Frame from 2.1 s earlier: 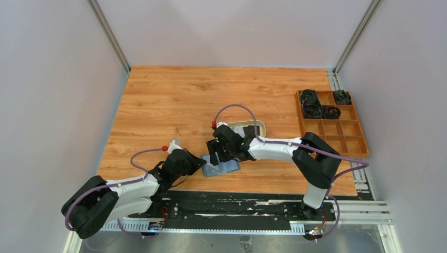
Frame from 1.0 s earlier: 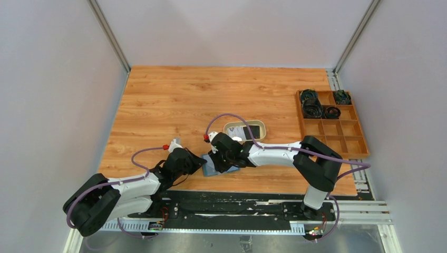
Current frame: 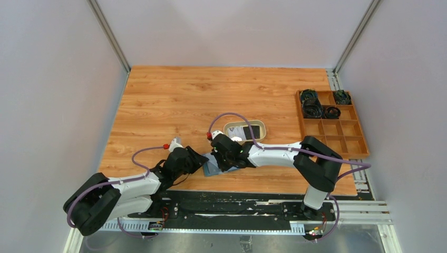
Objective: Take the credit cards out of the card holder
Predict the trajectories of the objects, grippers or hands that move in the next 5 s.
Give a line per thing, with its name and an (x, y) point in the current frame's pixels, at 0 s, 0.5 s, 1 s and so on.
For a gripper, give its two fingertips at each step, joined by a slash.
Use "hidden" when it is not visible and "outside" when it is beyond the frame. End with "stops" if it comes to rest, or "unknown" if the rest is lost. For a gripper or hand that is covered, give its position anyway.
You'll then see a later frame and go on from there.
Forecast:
blue card holder: (220, 164) (220, 163) (220, 163) (220, 162) (219, 161) (215, 159) (213, 160) stops
robot's left gripper: (204, 162)/(208, 158) (200, 163)/(203, 161) (201, 163)/(202, 162) (203, 162)/(204, 161) (202, 162)/(202, 162) (198, 163)/(198, 163) stops
robot's right gripper: (220, 166)/(220, 166) (221, 166)/(221, 166) (220, 166)/(220, 166) (220, 166)/(220, 166) (226, 163)/(226, 163) (239, 159)/(254, 155) (213, 159)/(225, 149) (206, 165)/(217, 154) (205, 169)/(215, 158) stops

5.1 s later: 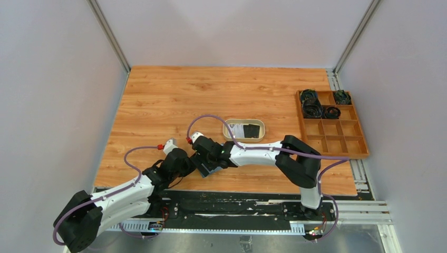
blue card holder: (212, 159) (211, 153) (209, 149) (207, 147) (207, 145) (210, 144) (216, 146) (222, 148) (224, 150) stops
beige oval tray: (244, 129) (244, 129) (244, 129) (244, 129) (244, 129) (244, 129) (251, 131) (258, 134) (262, 135) stops
robot's left gripper: (197, 163)/(197, 163) (197, 163)/(197, 163) (199, 163)/(199, 163) (200, 163)/(201, 162) (196, 163)/(202, 158) (197, 160)/(201, 154) (195, 158)/(199, 152) (205, 150)/(206, 148) (206, 149)/(207, 148) stops
robot's right gripper: (203, 169)/(214, 158) (204, 167)/(216, 156) (211, 157)/(223, 146) (211, 156)/(223, 146) (211, 157)/(223, 146) (211, 157)/(223, 147) (210, 158)/(222, 148) (210, 159)/(222, 149) (211, 159)/(222, 149) (213, 159)/(225, 149) (222, 151)/(234, 141)

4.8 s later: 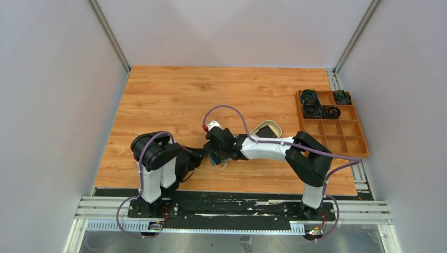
robot's right gripper: (217, 156)/(230, 146) (225, 149)/(238, 139) (223, 142)/(236, 132) (217, 155)/(228, 147) (212, 157)/(222, 150) (220, 150)/(230, 146) (218, 152)/(225, 150) (218, 151)/(225, 151) (216, 151)/(221, 153) (221, 152)/(225, 153) (226, 151)/(227, 151)

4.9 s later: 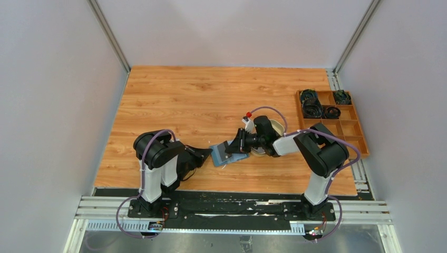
blue card holder: (229, 152) (229, 153) (230, 155) (232, 158) (228, 160) (223, 162) stops
black credit card: (224, 150) (232, 144) (258, 125) (273, 126) (273, 129) (270, 128) stops
robot's right gripper: (226, 151)/(227, 151) (234, 147)/(234, 147) (263, 119)/(263, 119) (278, 129)/(278, 129) (275, 128)/(275, 128) (271, 128)/(271, 128) (273, 122)/(279, 121) (232, 131)/(240, 126) (207, 161)/(214, 155) (207, 164)/(214, 158) (209, 162)/(218, 157)

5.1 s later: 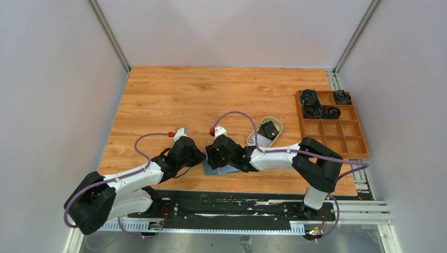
blue card holder: (221, 163) (221, 161) (220, 157) (220, 155) (222, 156) (223, 157) (222, 156) (221, 156) (220, 154) (220, 152) (219, 150)
robot's right gripper: (208, 162)/(218, 157) (204, 163)/(213, 158) (207, 163)/(218, 157) (223, 155)/(234, 150) (220, 145)/(232, 138) (210, 162)/(216, 156) (205, 164)/(214, 154) (216, 161)/(226, 151) (211, 166)/(220, 155) (214, 165)/(223, 154) (222, 155)/(232, 145)

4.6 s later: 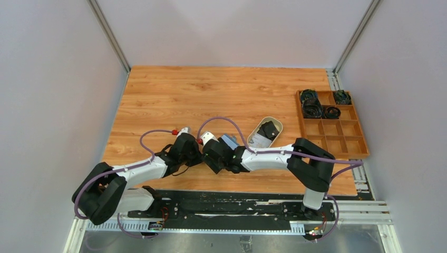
blue card holder: (220, 152) (219, 149) (218, 147) (217, 145) stops
robot's left gripper: (205, 158)/(205, 158) (205, 159)/(205, 159) (205, 160)/(205, 160) (205, 160)/(205, 160) (206, 160)/(206, 160) (201, 160)/(211, 156) (205, 156)/(211, 153) stops
robot's right gripper: (215, 163)/(225, 153) (221, 154)/(231, 145) (220, 150)/(230, 140) (220, 138)/(231, 130) (220, 134)/(231, 126) (220, 142)/(231, 133) (221, 147)/(232, 138) (220, 152)/(231, 144) (219, 152)/(227, 147) (213, 152)/(222, 147) (219, 151)/(229, 144)

